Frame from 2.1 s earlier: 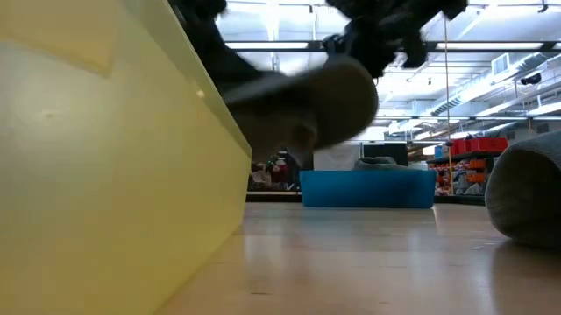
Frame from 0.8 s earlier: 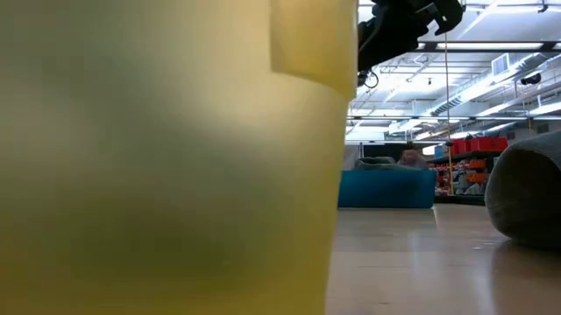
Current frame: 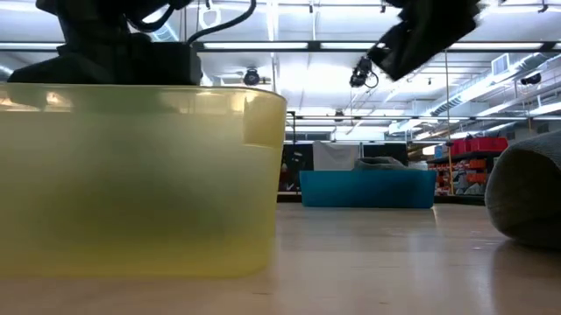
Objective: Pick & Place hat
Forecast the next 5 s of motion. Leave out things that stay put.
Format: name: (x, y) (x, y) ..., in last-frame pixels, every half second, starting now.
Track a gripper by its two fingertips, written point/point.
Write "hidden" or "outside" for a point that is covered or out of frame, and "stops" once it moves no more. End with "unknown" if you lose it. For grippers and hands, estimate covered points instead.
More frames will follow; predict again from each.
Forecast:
grey baseball cap: (554, 192) (554, 192) (554, 192) (557, 190) (544, 181) (522, 179) (491, 189) (460, 199) (447, 203) (430, 188) (389, 169)
robot's left gripper: (159, 197)/(140, 201) (211, 63)/(197, 45) (219, 45)/(207, 22) (219, 45)/(208, 23) (220, 45)/(208, 22) (250, 13)/outside (305, 66)/(320, 34) (320, 70)/(335, 34) (319, 71)/(334, 36) (341, 39)/outside (354, 71)/(360, 53)
robot's right gripper: (408, 66)/(394, 77) outside outside outside outside outside (431, 102)/(431, 102) (501, 90)/(460, 94) (491, 198)/(437, 182) (433, 172)/(431, 171) (383, 134)/(383, 134)

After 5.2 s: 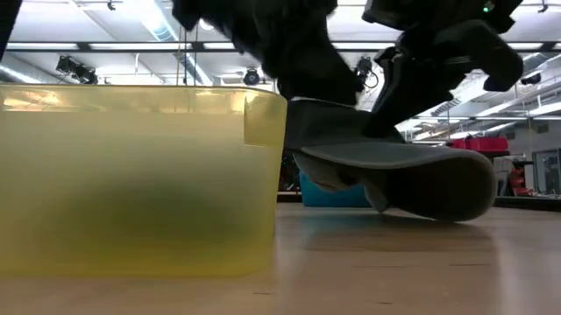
grey baseball cap: (140, 208) (140, 208) (140, 208) (140, 208) (140, 208) (140, 208) (142, 208) (168, 208) (239, 207) (256, 207) hidden
grey baseball cap: (373, 162) (376, 164) (373, 162) (355, 138) (305, 97) (195, 61) (189, 123) (179, 162) (247, 178) (259, 177) (271, 184)
translucent yellow plastic bin: (110, 180) (110, 180) (110, 180) (110, 180) (110, 180) (110, 180) (111, 180) (138, 180) (207, 180) (227, 180) (248, 181)
robot's left gripper: (356, 109)/(362, 97) (366, 119)/(373, 113) (355, 135)/(359, 131) (353, 137)/(354, 137) (293, 43)/(293, 42) (117, 7)/(117, 7) (190, 4)/(189, 4) (204, 119)/(202, 120) (226, 136)/(220, 136) (211, 80)/(205, 75) (220, 173)/(219, 173)
robot's right gripper: (369, 131)/(369, 131) (369, 135)/(369, 134) (367, 133)/(367, 133) (366, 132)/(364, 131) (405, 119)/(398, 114) (408, 97)/(402, 95) (392, 83)/(387, 83) (365, 64)/(362, 68) (294, 117)/(294, 117) (298, 166)/(298, 166) (297, 165)/(296, 165)

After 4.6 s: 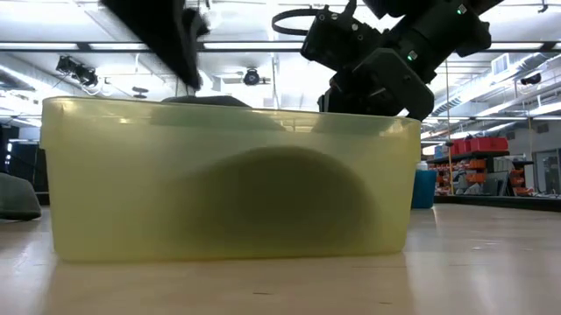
grey baseball cap: (261, 177) (274, 185) (199, 188) (180, 188) stops
grey baseball cap: (4, 196) (4, 196) hidden hidden hidden hidden hidden hidden (254, 53) (259, 64) (264, 85)
translucent yellow plastic bin: (230, 180) (252, 181) (174, 181) (153, 181) stops
robot's left gripper: (203, 100)/(198, 97) (224, 173)/(224, 173) (133, 190)/(131, 190) (90, 71)/(88, 69) outside outside outside (36, 8)/(35, 6) (215, 11)/(215, 10) (259, 52)/(258, 51) (277, 70)/(277, 69)
robot's right gripper: (298, 166)/(298, 166) (297, 166)/(297, 166) (293, 128)/(293, 128) (312, 120)/(312, 120) (318, 126)/(318, 126) (319, 127)/(318, 127) (318, 126)/(318, 126) (267, 20)/(263, 25) outside (285, 36)/(274, 42) (286, 61)/(279, 64)

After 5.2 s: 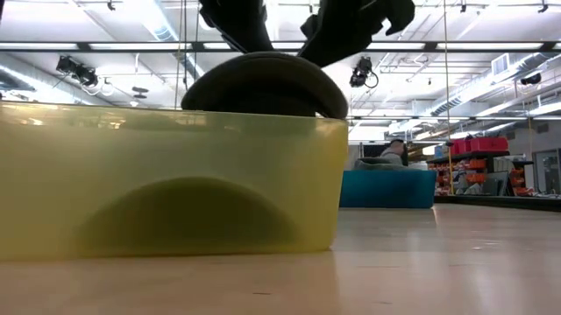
grey baseball cap: (265, 94) (311, 118) (361, 123) (378, 147) (376, 160) (378, 159) (379, 160) (379, 161) (381, 162) (392, 157) (392, 157)
blue plastic bin: (368, 189) (368, 189) (368, 189) (368, 189) (373, 189) (378, 189) (379, 189) (379, 189) (385, 189) (399, 189) (399, 189)
robot's left gripper: (280, 77)/(279, 76) (275, 80)/(278, 75) (252, 25)/(258, 19) (249, 29)/(254, 23) (240, 37)/(245, 32) (237, 39)/(243, 34) (237, 39)/(243, 34) (237, 39)/(243, 34) (237, 39)/(243, 34) (209, 23)/(215, 18) (152, 62)/(156, 55)
robot's right gripper: (293, 77)/(292, 77) (317, 101)/(317, 101) (372, 73)/(372, 73) (345, 153)/(345, 153) (355, 156)/(357, 156) (358, 157)/(364, 156) (353, 104)/(361, 103) (368, 184)/(369, 184) (366, 169)/(366, 169) (377, 57)/(377, 57) (440, 49)/(440, 49)

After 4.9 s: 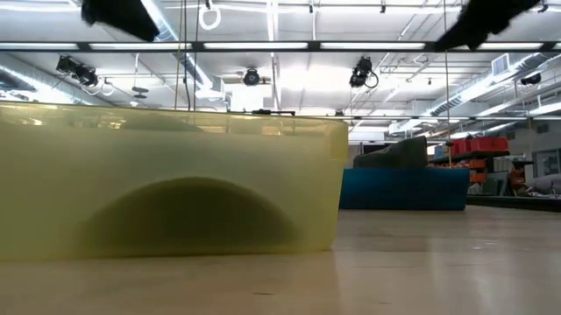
robot's left gripper: (156, 47)/(160, 41) (143, 63)/(142, 54) (132, 75)/(124, 67) (126, 68)/(114, 61) (122, 67)/(106, 58) stops
robot's right gripper: (430, 47)/(430, 48) (446, 30)/(445, 30) (441, 77)/(440, 78) (449, 71)/(448, 72) (447, 74)/(446, 75) (449, 90)/(448, 91) stops

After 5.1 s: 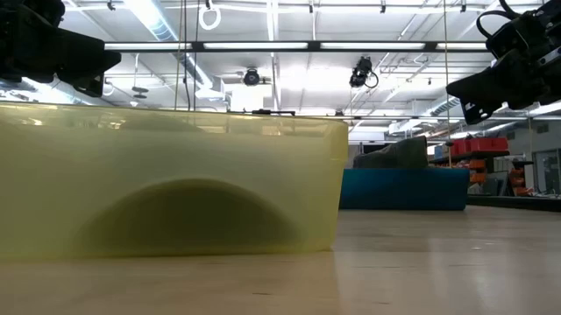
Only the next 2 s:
robot's left gripper: (122, 67)/(106, 57) (120, 67)/(104, 57) (111, 64)/(92, 54) stops

